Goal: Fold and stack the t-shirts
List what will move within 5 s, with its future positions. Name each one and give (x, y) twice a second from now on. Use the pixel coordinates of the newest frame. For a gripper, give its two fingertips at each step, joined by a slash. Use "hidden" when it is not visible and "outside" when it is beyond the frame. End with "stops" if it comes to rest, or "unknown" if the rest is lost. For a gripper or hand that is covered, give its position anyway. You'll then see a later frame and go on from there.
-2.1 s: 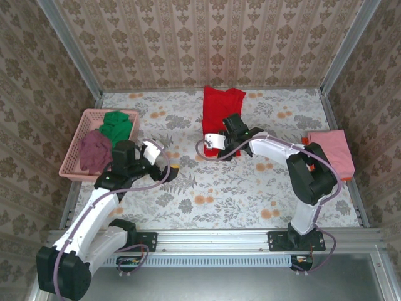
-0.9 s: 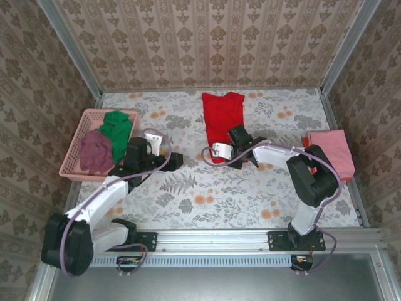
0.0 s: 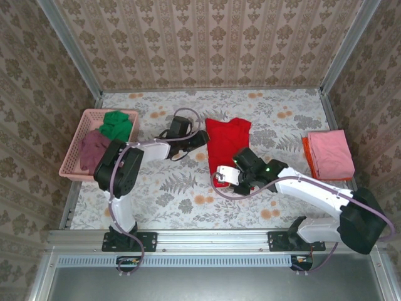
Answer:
red t-shirt: (229, 152) (231, 157) (231, 152) (230, 148) (229, 146) (229, 145) (229, 145) (229, 145) (229, 145) (228, 145) (242, 142)
robot's left gripper: (199, 143)/(207, 139) (209, 147)/(211, 146) (210, 148)/(210, 148) (209, 148)/(209, 148) (209, 148)/(209, 148) (209, 148)/(209, 148) (195, 151)/(206, 145) (204, 148)/(218, 144) (211, 149)/(217, 148) (212, 149)/(217, 147) (201, 147)/(220, 146)
robot's right gripper: (231, 183)/(231, 183) (236, 187)/(236, 186) (233, 156)/(233, 156) (228, 131)/(228, 131) (226, 130)/(226, 130) (222, 128)/(227, 112) (237, 124)/(257, 117) (239, 144)/(255, 148) (234, 145)/(245, 147) (231, 145)/(234, 146) (245, 141)/(246, 141)

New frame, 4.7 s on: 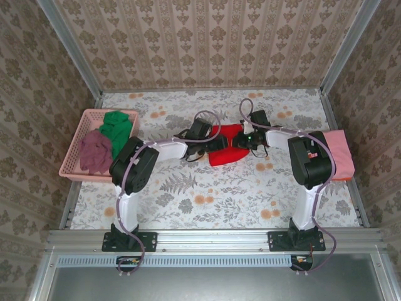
red t-shirt: (229, 144) (251, 141) (281, 142) (307, 137) (323, 131) (331, 136) (333, 141) (335, 144) stops
robot's left gripper: (211, 148)/(224, 144) (203, 145)/(222, 147) (206, 139)/(224, 146) (203, 137)/(220, 145) (200, 138)/(217, 145) (199, 137)/(216, 144) (198, 137)/(215, 143) (197, 136)/(214, 142) (190, 134)/(208, 140) (154, 132)/(175, 134) (128, 142)/(150, 144)
robot's right gripper: (233, 145)/(234, 145) (255, 136)/(256, 136) (289, 137)/(290, 136) (310, 134)/(312, 134) (321, 122)/(323, 121) (330, 132)/(332, 131) (334, 139)/(337, 139) (325, 126)/(350, 123) (317, 139)/(340, 147) (308, 129)/(331, 137) (279, 140)/(301, 142)

